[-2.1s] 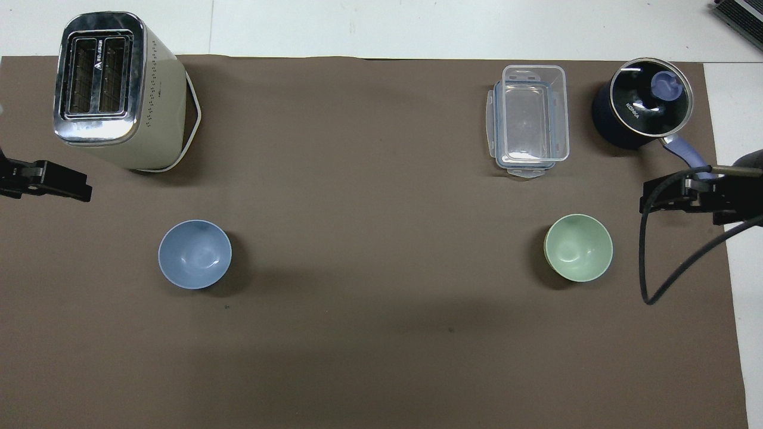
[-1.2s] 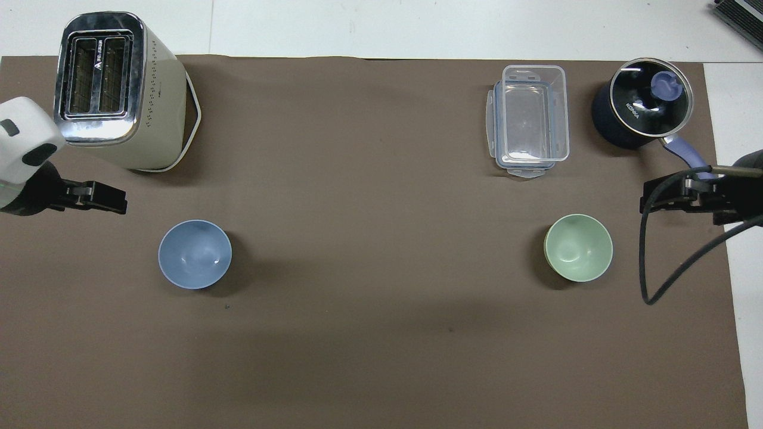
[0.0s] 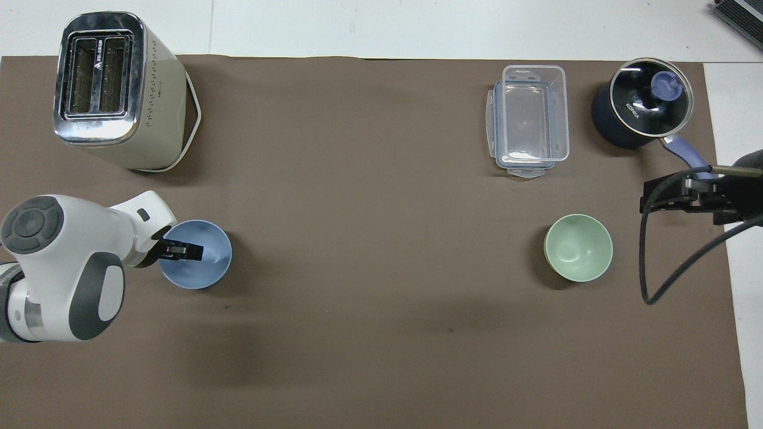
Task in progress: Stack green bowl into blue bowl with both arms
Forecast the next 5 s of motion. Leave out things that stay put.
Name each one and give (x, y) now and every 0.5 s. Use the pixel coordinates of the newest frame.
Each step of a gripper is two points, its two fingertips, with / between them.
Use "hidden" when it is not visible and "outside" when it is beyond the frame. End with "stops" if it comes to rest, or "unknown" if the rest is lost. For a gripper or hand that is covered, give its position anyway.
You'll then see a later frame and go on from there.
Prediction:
blue bowl: (194, 254) (224, 247) (316, 269) (373, 295) stops
robot's left gripper: (189, 253)/(170, 251) (189, 240)/(187, 240) (275, 256)/(272, 256) (346, 286)/(338, 284) (331, 251)/(288, 251) (226, 202)/(177, 202) (134, 194)/(73, 190) (123, 195)/(59, 191) stops
robot's right gripper: (715, 216)/(646, 205) (715, 216)/(646, 205) (718, 216)/(648, 205) (720, 216)/(650, 205) (719, 211)/(649, 199) (702, 210)/(639, 203) (669, 228)/(617, 225) (635, 250)/(591, 246) (622, 254)/(586, 251) (605, 255)/(597, 254) (603, 253)/(600, 253)

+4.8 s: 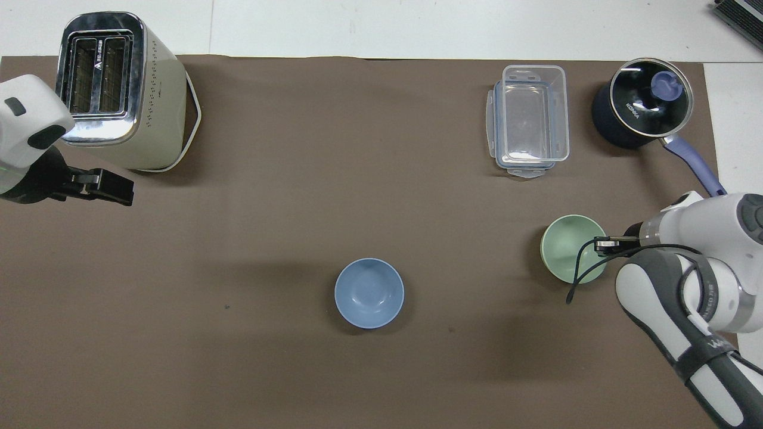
green bowl: (575, 249) (572, 249) (458, 269) (392, 282) (371, 292) stops
robot's right gripper: (604, 253)/(601, 253) (589, 257)/(587, 257) (496, 274)/(493, 274) (415, 287)/(412, 287) (403, 294)/(401, 294) (402, 297)/(400, 297) (405, 298)/(396, 297) (421, 282)/(385, 280) (516, 258)/(463, 252) (654, 221)/(587, 213) (702, 203)/(628, 194)

